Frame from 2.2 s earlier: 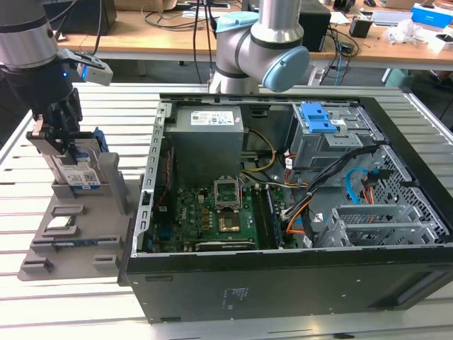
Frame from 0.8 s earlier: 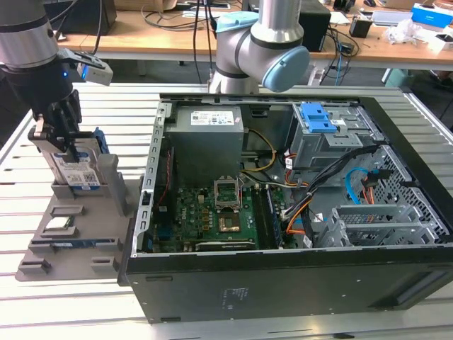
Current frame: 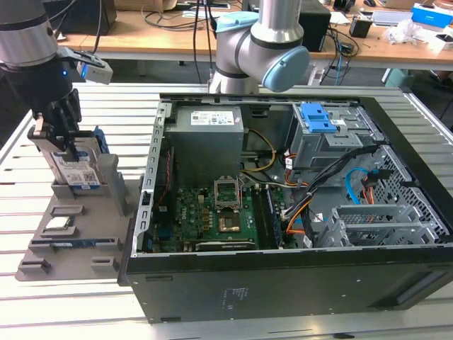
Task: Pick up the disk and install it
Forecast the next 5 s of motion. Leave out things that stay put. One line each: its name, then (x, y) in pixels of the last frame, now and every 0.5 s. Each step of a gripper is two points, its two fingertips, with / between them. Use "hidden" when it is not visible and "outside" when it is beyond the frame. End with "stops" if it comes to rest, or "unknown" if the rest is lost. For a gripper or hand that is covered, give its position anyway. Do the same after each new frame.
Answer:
hard disk in blue caddy: (77, 163) (76, 160) (74, 157) (72, 154) (71, 151) (70, 148) (68, 145) (67, 142) (66, 139) (64, 136) (62, 132)
black robot gripper: (71, 161)/(73, 154) (69, 157)/(71, 150) (68, 154)/(70, 147) (66, 151)/(68, 144) (65, 148)/(67, 140) (63, 144)/(65, 137) (62, 141)/(64, 134) (60, 138)/(62, 131) (58, 135)/(61, 128) (57, 131)/(59, 124) (55, 127)/(57, 120)

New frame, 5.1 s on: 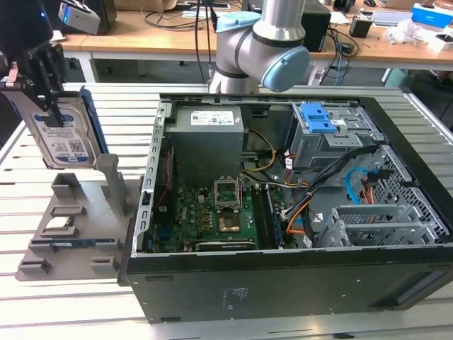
hard disk in blue caddy: (62, 132) (60, 128) (59, 125) (58, 121) (56, 118) (55, 115) (54, 110) (52, 105) (49, 100) (47, 94) (45, 88)
black robot gripper: (54, 126)/(57, 119) (53, 123)/(55, 116) (51, 120)/(54, 113) (50, 116)/(52, 109) (48, 113)/(51, 106) (46, 110)/(49, 103) (44, 106)/(47, 98) (41, 100)/(44, 93) (39, 94)/(41, 87) (35, 87)/(38, 80) (32, 81)/(35, 74)

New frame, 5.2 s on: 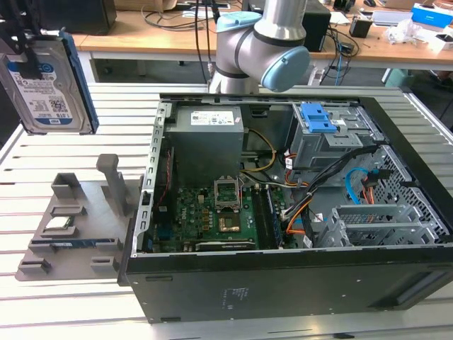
hard disk in blue caddy: (44, 86) (42, 81) (40, 76) (38, 71) (35, 63) (32, 54) (29, 45) (25, 36) (24, 31) (23, 29) (32, 29)
black robot gripper: (31, 78)/(34, 72) (28, 73)/(32, 66) (26, 68)/(29, 61) (24, 63)/(27, 56) (20, 54)/(23, 48) (15, 43)/(19, 37) (10, 31)/(14, 26) (5, 20)/(9, 14) (2, 15)/(7, 9) (1, 12)/(6, 6) (10, 12)/(14, 7)

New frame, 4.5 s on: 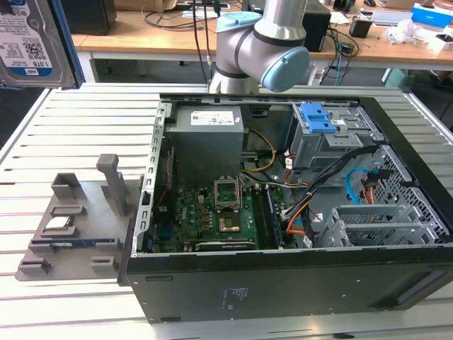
hard disk in blue caddy: (23, 29) (32, 29) (42, 30) (57, 30) (76, 30) (96, 30) (116, 30) (133, 30) (151, 31) (168, 31) (182, 31)
black robot gripper: (1, 12)/(6, 6) (10, 12)/(14, 7) (21, 13)/(25, 7) (38, 14)/(42, 8) (59, 14)/(62, 8) (83, 15)/(85, 9) (106, 16)/(108, 10) (125, 16)/(127, 11) (144, 17)/(146, 11) (164, 17)/(165, 12) (179, 18)/(180, 12)

